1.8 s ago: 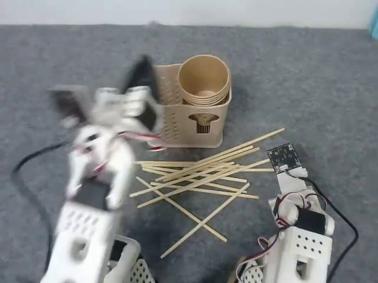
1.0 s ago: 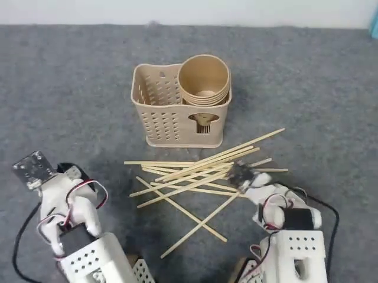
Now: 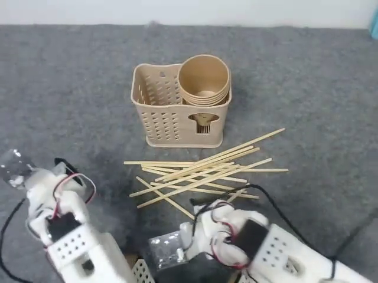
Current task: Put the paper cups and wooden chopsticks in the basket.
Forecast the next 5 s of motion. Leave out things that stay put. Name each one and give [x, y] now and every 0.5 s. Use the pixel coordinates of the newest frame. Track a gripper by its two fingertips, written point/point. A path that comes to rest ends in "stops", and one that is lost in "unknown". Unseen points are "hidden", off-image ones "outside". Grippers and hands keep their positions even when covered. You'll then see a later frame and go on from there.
wooden chopstick: [206, 220] [206, 220] [214, 223] [216, 218] [193, 174] [180, 115] [168, 49] [163, 60] [157, 80] [152, 90] [152, 90]
left gripper: [48, 167]/[56, 159] [40, 172]/[47, 157] stops
right gripper: [202, 223]/[191, 200] [201, 231]/[195, 212] [199, 225]/[197, 219] [200, 221]/[198, 216] [173, 170]/[176, 165] [170, 104]/[178, 101] [171, 30]/[183, 30] [161, 33]/[168, 33] [164, 46]/[177, 41] [183, 88]/[200, 81] [190, 184]/[201, 172]

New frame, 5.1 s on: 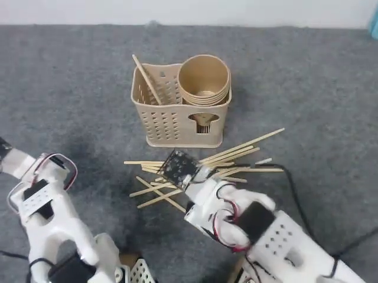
wooden chopstick: [194, 180] [194, 180] [194, 182] [193, 184] [193, 185] [190, 182] [180, 156] [173, 104] [155, 62] [147, 57] [142, 70]
wooden chopstick: [189, 187] [189, 187] [187, 183] [186, 179] [184, 176] [187, 180] stops
wooden chopstick: [204, 190] [204, 190] [199, 191] [194, 192] [190, 193] [191, 200] stops
right gripper: [189, 204]/[200, 190] [189, 199]/[198, 185] [189, 195]/[196, 184] [189, 191]/[194, 183] [189, 188]/[193, 183] [186, 182]/[190, 177] [172, 151]/[177, 146] [165, 96]/[175, 92] [148, 51]/[157, 48] [141, 48]/[148, 45] [139, 54]/[158, 41]

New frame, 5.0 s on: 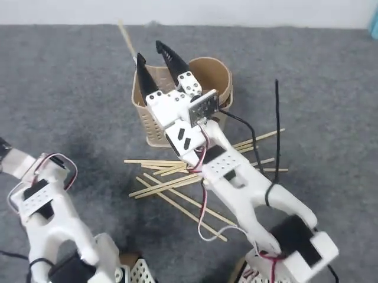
wooden chopstick: [142, 70] [148, 104] stops
wooden chopstick: [224, 172] [224, 172] [224, 172] [224, 172] [225, 170] [223, 168] [222, 168] [224, 180] [213, 185] [193, 181] [183, 136]
wooden chopstick: [181, 179] [181, 179] [181, 179] [181, 179] [180, 177] [179, 175] [178, 173] [171, 177] [169, 171] stops
right gripper: [139, 54]/[158, 41] [162, 94]/[174, 87] [172, 142]/[183, 132] [182, 190]/[192, 177] [185, 191]/[193, 179] [185, 186]/[191, 176] [190, 183]/[194, 175] [189, 180]/[193, 175] [183, 174]/[187, 169] [167, 158]/[174, 153] [169, 114]/[179, 111]

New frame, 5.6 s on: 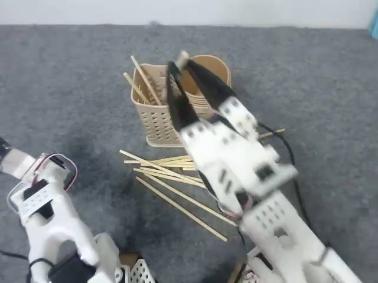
wooden chopstick: [148, 104] [148, 103] [148, 103] [149, 98] [150, 93] stops
wooden chopstick: [172, 81] [147, 75] [144, 90] [143, 88] stops
wooden chopstick: [181, 209] [181, 209] [181, 209] [181, 209] [181, 209] [181, 208] [180, 208] [178, 209] [174, 214] [171, 163] [168, 99]
right gripper: [171, 62]/[185, 60] [138, 49]/[147, 45] [136, 60]/[146, 52] [146, 123]/[157, 114] [156, 186]/[169, 175] [165, 206]/[174, 195] [169, 205]/[174, 198] [167, 205]/[171, 200] [162, 208]/[166, 203] [160, 156]/[166, 151] [160, 89]/[167, 85]

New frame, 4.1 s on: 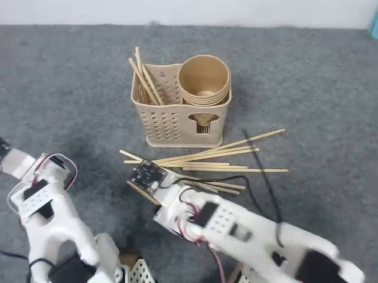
wooden chopstick: [174, 215] [170, 150] [167, 86] [164, 38] [162, 57] [159, 76] [158, 88] stops
right gripper: [161, 209]/[165, 204] [160, 142]/[166, 138] [160, 76]/[167, 72] [160, 27]/[168, 23] [164, 47]/[172, 43] [167, 67]/[175, 63] [172, 110]/[180, 104] [178, 189]/[188, 176] [176, 184]/[184, 171] [175, 181]/[182, 170] [174, 178]/[179, 171]

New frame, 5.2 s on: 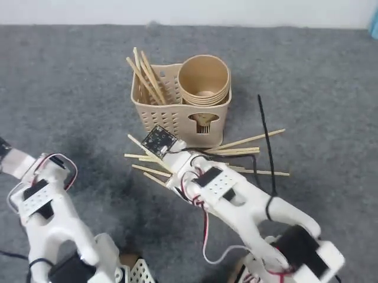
wooden chopstick: [168, 168] [159, 151] [151, 134] [162, 94] [157, 41] [161, 59] [165, 77] [169, 94] stops
wooden chopstick: [187, 183] [178, 170] [169, 156] [168, 113] [159, 59] [165, 79] [171, 98] [177, 118] stops
left gripper: [41, 172]/[50, 156] [41, 172]/[50, 156] [41, 172]/[50, 156] [41, 172]/[50, 156] [41, 172]/[50, 156] [41, 172]/[50, 156] [41, 172]/[50, 156] [41, 172]/[50, 156] [41, 172]/[50, 156] [53, 169]/[63, 155] [66, 165]/[78, 154]
right gripper: [174, 176]/[178, 171] [163, 159]/[168, 154] [152, 142]/[159, 138] [161, 106]/[171, 101] [151, 44]/[162, 40] [155, 48]/[166, 43] [159, 53]/[169, 47] [163, 57]/[172, 50] [164, 144]/[173, 135] [167, 171]/[176, 161] [171, 184]/[180, 172]

